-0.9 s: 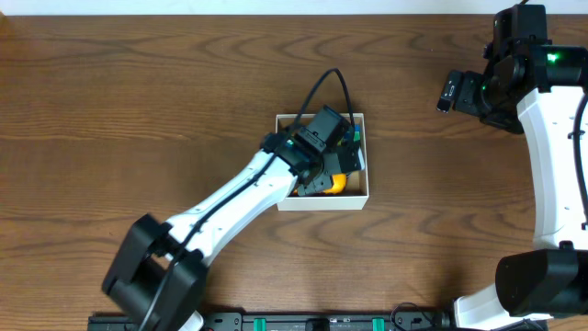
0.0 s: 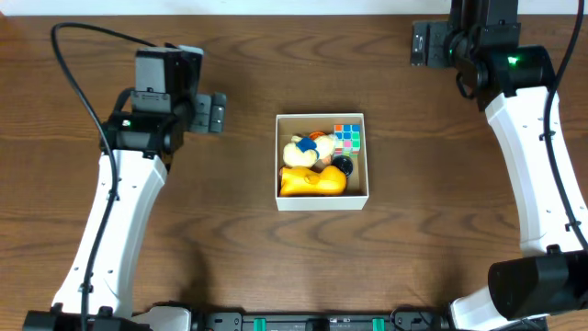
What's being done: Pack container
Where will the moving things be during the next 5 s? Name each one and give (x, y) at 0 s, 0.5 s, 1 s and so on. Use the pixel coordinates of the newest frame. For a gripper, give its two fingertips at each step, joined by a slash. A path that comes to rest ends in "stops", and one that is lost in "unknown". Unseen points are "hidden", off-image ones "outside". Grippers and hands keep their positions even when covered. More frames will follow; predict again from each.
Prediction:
robot's left gripper: (163, 93)/(213, 102) (124, 105)/(185, 111) (126, 178)/(183, 176) (130, 185)/(185, 181) (132, 185)/(186, 181) (132, 185)/(186, 181) (132, 185)/(186, 181) (132, 185)/(186, 181) (132, 185)/(186, 181) (132, 187)/(186, 183) (127, 207)/(180, 197)
robot's right gripper: (419, 34)/(473, 31) (440, 51)/(501, 49) (445, 158)/(501, 165) (448, 168)/(502, 176) (448, 175)/(502, 183) (450, 183)/(503, 190) (439, 173)/(492, 174) (437, 183)/(489, 184) stops

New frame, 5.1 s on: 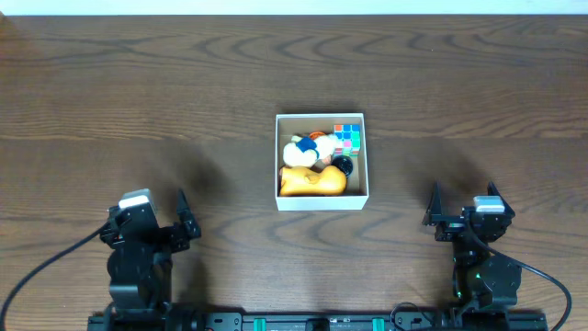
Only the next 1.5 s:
robot's left gripper: (128, 201)/(180, 190) (133, 196)/(182, 186) (135, 192)/(185, 184) (137, 192)/(187, 184)

